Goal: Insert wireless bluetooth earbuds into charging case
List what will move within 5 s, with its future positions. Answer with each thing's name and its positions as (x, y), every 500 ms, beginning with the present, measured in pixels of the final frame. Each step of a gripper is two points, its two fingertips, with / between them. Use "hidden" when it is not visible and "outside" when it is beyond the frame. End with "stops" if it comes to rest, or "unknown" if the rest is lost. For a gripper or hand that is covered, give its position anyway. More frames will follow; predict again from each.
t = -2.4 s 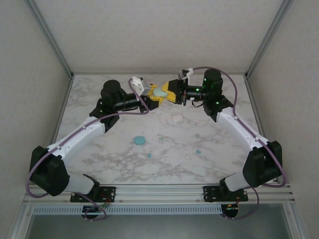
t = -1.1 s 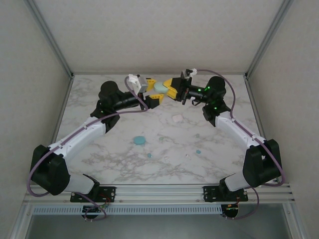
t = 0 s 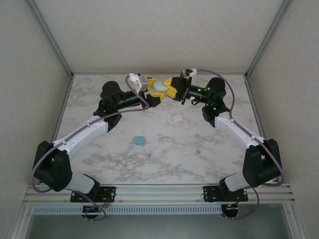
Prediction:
mint green charging case: (160, 87) (160, 87) (161, 88) (161, 89) (162, 92) (163, 93) (163, 93) (164, 91) (164, 91) stops
robot's left gripper: (161, 83)/(165, 94) (161, 83)/(165, 93) (162, 85)/(165, 93) (162, 87)/(165, 94) (164, 91)/(166, 98) (165, 91)/(167, 98) (165, 93)/(167, 100) (165, 93)/(167, 100) (165, 92)/(167, 99) (164, 93)/(166, 99) (163, 93)/(165, 100)
robot's right gripper: (164, 84)/(163, 88) (164, 85)/(163, 88) (164, 84)/(163, 89) (166, 87)/(169, 93) (168, 95)/(176, 95) (168, 98)/(176, 97) (168, 95)/(177, 95) (171, 88)/(179, 89) (179, 88)/(187, 88) (199, 116)/(206, 118) (197, 130)/(203, 132)

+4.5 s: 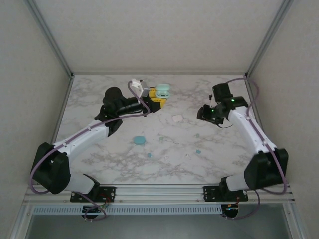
mint green earbud: (197, 135) (197, 135) (197, 135) (197, 136) (195, 136) (192, 134) (189, 133) stops
robot's right gripper: (199, 117)/(206, 119) (197, 130)/(203, 133) (194, 133)/(200, 136) (192, 133)/(197, 136) (190, 133)/(195, 136) (188, 132)/(192, 133) (186, 129)/(192, 131) (184, 129)/(189, 130) (185, 130)/(189, 131) stops

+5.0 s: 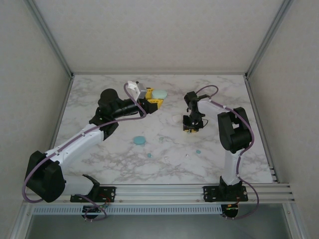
robot's right gripper: (186, 131)/(190, 131) (184, 119)/(191, 120) (176, 100)/(183, 98) (167, 104)/(172, 100) (166, 101)/(171, 98) (166, 100)/(171, 98) (165, 101)/(170, 98) (165, 98)/(171, 96) (166, 93)/(173, 91) (166, 92)/(174, 92) (166, 96)/(173, 95)

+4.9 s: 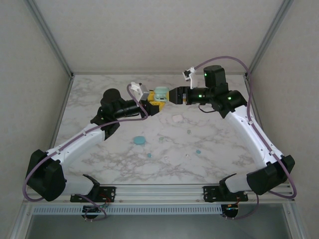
mint green charging case: (161, 95) (160, 94) (160, 93) (160, 93) (160, 93) (160, 93) (159, 93) (158, 92) stops
mint green earbud: (189, 131) (189, 131) (189, 131) (189, 131) (189, 131) (189, 131) (183, 124) (173, 111) (170, 104) (169, 101) (166, 97)
robot's left gripper: (162, 96)/(164, 103) (161, 95)/(164, 102) (161, 95)/(164, 102) (161, 95)/(164, 102) (161, 95)/(164, 102) (161, 95)/(164, 102) (161, 95)/(164, 102) (159, 93)/(161, 100) (156, 91)/(159, 98) (157, 92)/(159, 99) (158, 94)/(161, 100)
robot's right gripper: (166, 96)/(173, 95) (187, 94)/(195, 94) (191, 123)/(197, 125) (187, 127)/(193, 128) (186, 130)/(191, 131) (186, 131)/(191, 131) (183, 126)/(186, 126) (169, 106)/(170, 107) (169, 101)/(170, 103) (168, 94)/(169, 95) (164, 90)/(166, 91)

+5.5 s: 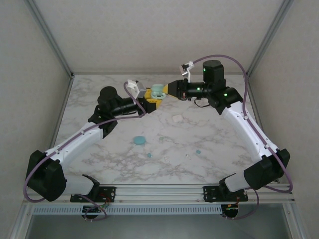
mint green earbud: (163, 93) (163, 93) (162, 93) (162, 94) (162, 95) (161, 95) (159, 95) (157, 95) stops
robot's left gripper: (159, 94)/(161, 100) (159, 94)/(162, 100) (159, 94)/(162, 100) (159, 94)/(162, 100) (159, 94)/(162, 100) (159, 93)/(161, 100) (155, 92)/(158, 99) (153, 93)/(156, 99) stops
robot's right gripper: (163, 91)/(164, 91) (162, 90)/(163, 91) (161, 91)/(163, 91) (161, 89)/(165, 90) (164, 89)/(168, 90) (184, 100)/(191, 102) (166, 129)/(172, 131) (158, 136)/(165, 139) (156, 137)/(163, 139) stops

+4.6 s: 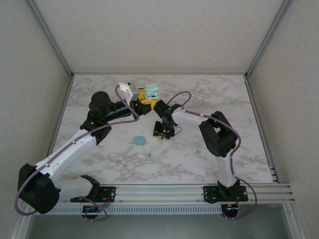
mint green earbud: (160, 138) (159, 138) hidden hidden hidden (157, 95) hidden hidden hidden hidden hidden
robot's right gripper: (156, 137)/(161, 138) (157, 138)/(161, 138) (158, 137)/(161, 137) (170, 111)/(173, 112) (167, 95)/(169, 97) (156, 91)/(158, 92) (152, 91)/(154, 92) (151, 91)/(153, 92) (151, 92)/(154, 93) (151, 92)/(156, 94) (152, 92)/(157, 93)

